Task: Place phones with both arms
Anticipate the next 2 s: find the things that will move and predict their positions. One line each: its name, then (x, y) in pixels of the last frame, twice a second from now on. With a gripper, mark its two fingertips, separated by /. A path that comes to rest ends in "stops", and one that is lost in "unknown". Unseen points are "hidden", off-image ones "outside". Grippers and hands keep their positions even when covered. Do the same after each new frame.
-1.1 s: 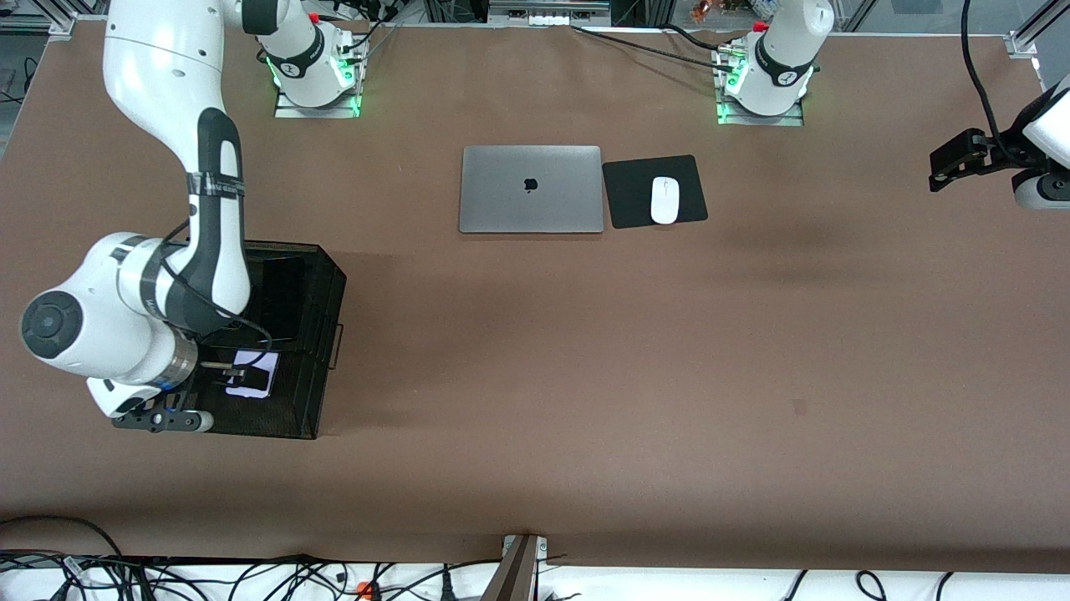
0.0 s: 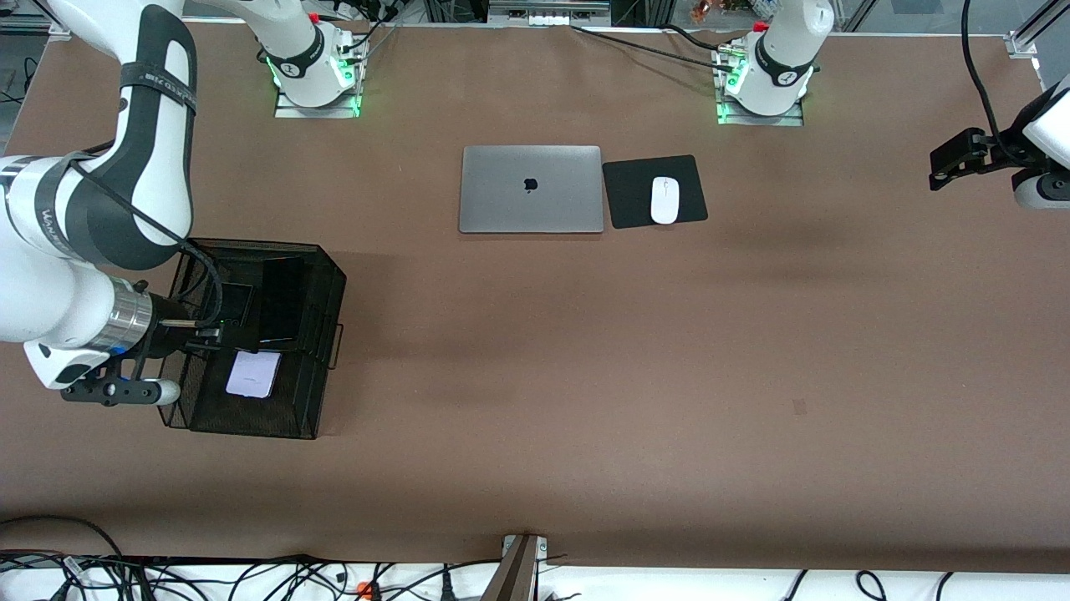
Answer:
robot's right gripper: (202, 344)/(255, 347) (221, 311)/(274, 316) (188, 274)/(241, 280) (184, 273)/(245, 278) (149, 278)/(210, 284)

